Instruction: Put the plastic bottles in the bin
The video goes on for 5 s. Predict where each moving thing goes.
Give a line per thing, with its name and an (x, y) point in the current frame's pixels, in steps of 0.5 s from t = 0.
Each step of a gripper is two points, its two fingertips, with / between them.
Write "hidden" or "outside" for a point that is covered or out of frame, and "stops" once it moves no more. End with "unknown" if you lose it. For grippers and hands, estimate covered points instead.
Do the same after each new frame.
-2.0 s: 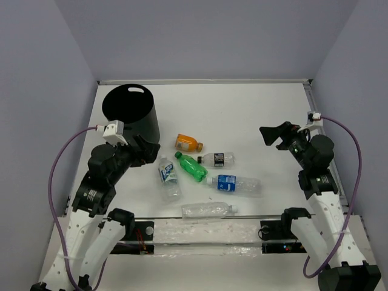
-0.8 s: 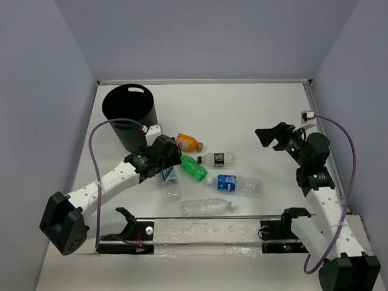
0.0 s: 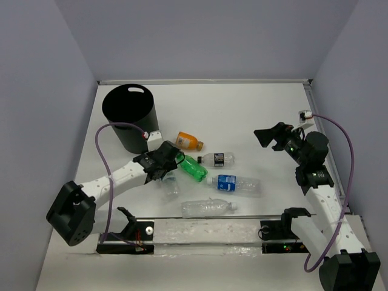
clear bottle with blue-green label: (168, 175) (139, 111) (119, 85) hidden (135, 124) (135, 124) (135, 124) (135, 124) hidden (135, 117) (136, 118)
clear unlabelled bottle: (209, 208) (209, 208) (209, 209) (209, 208) (208, 209) (207, 210) (182, 180) (151, 96) (133, 87) (140, 114) (143, 118)
robot's left gripper: (156, 166)/(169, 162) (125, 99)/(142, 90) (98, 74)/(114, 66) (98, 84)/(120, 73) (108, 102)/(132, 95) (113, 132)/(135, 130) (117, 138)/(138, 135) (109, 143)/(128, 138) (114, 143)/(134, 139) (122, 143)/(141, 139) (164, 149)/(180, 143)
robot's right gripper: (255, 130)/(268, 131) (253, 131)/(267, 131) (245, 136)/(257, 133) (210, 159)/(220, 149) (193, 209)/(199, 189) (190, 218)/(194, 199) (166, 185)/(170, 173) (141, 76)/(153, 68) (119, 75)/(130, 67) (157, 103)/(171, 93) (218, 146)/(222, 144)

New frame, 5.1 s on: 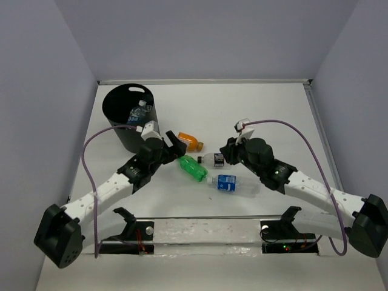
orange bottle: (189, 142) (189, 144) (190, 143) (192, 140) (194, 138) (186, 129) (151, 86) hidden (123, 121) stops
green bottle: (192, 167) (192, 167) (192, 167) (192, 167) (192, 167) (192, 167) (192, 167) (192, 167) (184, 167) (175, 165) (172, 165)
robot's left gripper: (168, 150)/(184, 144) (177, 141)/(193, 132) (179, 139)/(195, 130) (181, 132)/(193, 127) (182, 133)/(195, 128) (181, 128)/(193, 124) (134, 76)/(149, 66) (100, 94)/(118, 81) (95, 95)/(116, 81) (104, 124)/(125, 116) (105, 130)/(126, 124)
robot's right gripper: (220, 148)/(224, 146) (212, 164)/(223, 157) (207, 172)/(216, 162) (208, 173)/(217, 163) (208, 172)/(217, 161) (207, 173)/(216, 163) (200, 169)/(210, 160) (186, 168)/(199, 157) (181, 168)/(190, 159) (167, 167)/(176, 157) (167, 172)/(176, 160)

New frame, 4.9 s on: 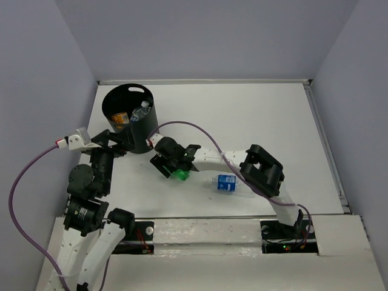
green bottle: (172, 165) (173, 165) (154, 132) (141, 110) (122, 105) (128, 123) hidden hidden hidden hidden hidden
small black-capped bottle: hidden hidden (216, 159) (216, 159) (216, 159) (216, 159) hidden (216, 159) (216, 154) (199, 103) (123, 81)
robot's left gripper: (108, 129)/(128, 123) (100, 132)/(120, 125) (99, 133)/(119, 126) (102, 133)/(121, 126) (112, 129)/(132, 126) (182, 136)/(198, 143) (210, 149)/(224, 163) (221, 147)/(232, 163) (218, 147)/(224, 156) (196, 90)/(209, 94) (110, 74)/(122, 68)
robot's right gripper: (165, 169)/(175, 158) (166, 169)/(175, 159) (131, 80)/(145, 70) (124, 89)/(135, 81) (123, 97)/(137, 85) (218, 121)/(231, 118) (252, 152)/(263, 154) (257, 159)/(269, 161) (250, 162)/(265, 164) (241, 168)/(257, 170) (238, 184)/(253, 187)

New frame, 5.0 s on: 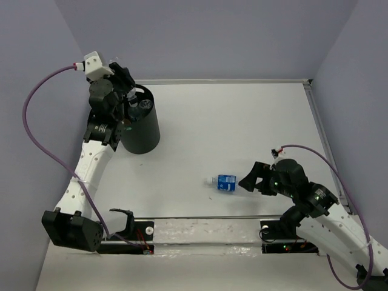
clear unlabelled bottle: (144, 113) (144, 113) (144, 115) (141, 119) (142, 119) (142, 119) (142, 119) hidden hidden hidden (137, 121)
small black-capped bottle: (123, 81) hidden (124, 109) (124, 109) (124, 109) (124, 109) (124, 109) (124, 109) (123, 110) hidden hidden
large clear bottle with blue label: (235, 184) (235, 184) (235, 184) (235, 184) (233, 186) (222, 180) (176, 121) (146, 95) (130, 96) (127, 100) (121, 92)
robot's left gripper: (114, 74)/(126, 68) (109, 86)/(121, 80) (104, 90)/(124, 80) (116, 90)/(137, 86) (132, 115)/(152, 118) (135, 130)/(154, 135) (117, 128)/(138, 127) (98, 132)/(119, 126) stops
robot's right gripper: (238, 184)/(253, 186) (234, 189)/(249, 191) (228, 177)/(245, 173) (216, 179)/(234, 170) (223, 192)/(237, 180) (211, 182)/(224, 172) (161, 116)/(176, 107) (122, 76)/(136, 68) (117, 89)/(129, 83) (119, 93)/(129, 93) (115, 82)/(123, 82)

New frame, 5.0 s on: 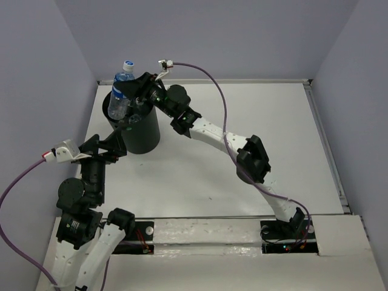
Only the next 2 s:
clear bottle with blue-green label: (137, 116) hidden (147, 115) hidden (149, 115)
large clear bottle with blue label: (121, 92) (125, 102) (134, 104) (137, 107) (138, 106)
robot's left gripper: (97, 133)/(118, 127) (96, 134)/(117, 127) (94, 133)/(115, 126) (94, 132)/(115, 125) (111, 131)/(132, 130)
robot's right gripper: (115, 83)/(124, 83) (117, 97)/(131, 98) (123, 82)/(141, 78) (137, 90)/(157, 83) (210, 109)/(233, 102)

